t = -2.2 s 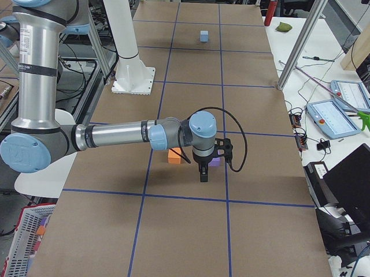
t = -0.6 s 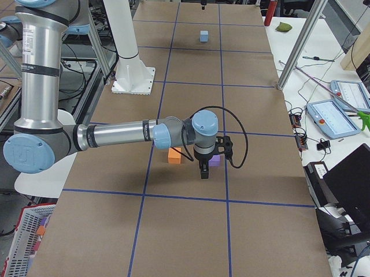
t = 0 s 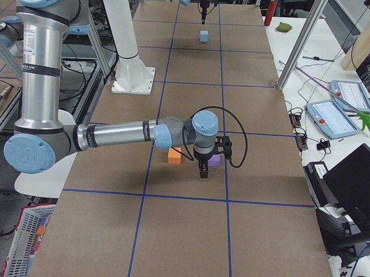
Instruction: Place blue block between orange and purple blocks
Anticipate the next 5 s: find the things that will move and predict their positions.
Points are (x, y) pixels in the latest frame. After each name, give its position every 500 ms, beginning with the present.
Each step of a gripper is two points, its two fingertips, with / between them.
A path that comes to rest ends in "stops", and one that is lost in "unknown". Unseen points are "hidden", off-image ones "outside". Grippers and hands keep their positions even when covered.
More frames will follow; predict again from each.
light blue block: (204, 36) (205, 36) (206, 37) (206, 37) (204, 54) (201, 71) (198, 89) (199, 93) stops
robot's left gripper: (200, 23)/(199, 28) (199, 33)/(199, 38) (198, 36)/(197, 42) (201, 39)/(201, 42) (204, 47)/(204, 50) (193, 71)/(193, 75) (193, 90)/(193, 95) (194, 91)/(194, 99) (199, 82)/(200, 90) (204, 59)/(205, 65) (203, 45)/(203, 50)
robot's right gripper: (201, 157)/(203, 175) (201, 157)/(203, 175) (200, 156)/(203, 175) (200, 156)/(203, 174) (201, 155)/(204, 174) (201, 154)/(204, 172) (201, 151)/(204, 169) (201, 144)/(205, 162) (208, 119)/(209, 135) (210, 92)/(205, 105) (201, 87)/(195, 97)

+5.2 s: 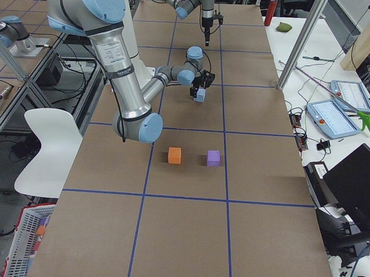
light blue block: (199, 95) (199, 95) (200, 95) (200, 95) (206, 106) (206, 127) (201, 147) (199, 151) (198, 154) (197, 156) (196, 156)
robot's right gripper: (201, 88)/(195, 98) (203, 89)/(196, 99) (202, 90)/(196, 99) (201, 90)/(196, 99) (208, 97)/(205, 104) (206, 127)/(203, 136) (201, 144)/(199, 152) (199, 147)/(197, 155) (198, 150)/(196, 158) stops

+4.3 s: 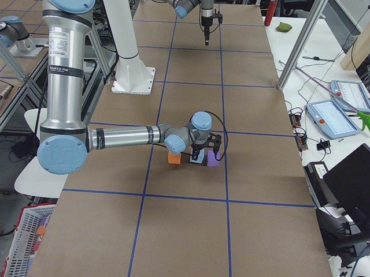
robot's left gripper: (202, 43)/(203, 49) (203, 43)/(203, 48) (202, 43)/(203, 48) (202, 43)/(203, 48) (202, 43)/(203, 48) (202, 41)/(202, 46) (202, 26)/(201, 31) (205, 8)/(203, 13) outside/(204, 4) outside/(205, 1) outside/(205, 0)
robot's right gripper: (197, 150)/(195, 158) (196, 150)/(194, 159) (195, 151)/(193, 159) (195, 152)/(193, 161) (196, 147)/(193, 161) (197, 142)/(194, 158) (203, 146)/(202, 164) (207, 150)/(207, 169) (211, 152)/(212, 171) (211, 152)/(213, 171) (210, 155)/(212, 174)

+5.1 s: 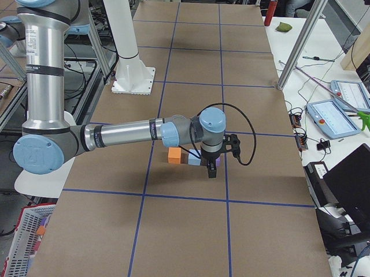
robot's right gripper: (208, 157)/(211, 175) (204, 161)/(207, 180) (203, 163)/(206, 183) (205, 162)/(208, 181) (206, 163)/(209, 182) (206, 162)/(209, 182) (206, 162)/(209, 181) (206, 160)/(210, 179) stops

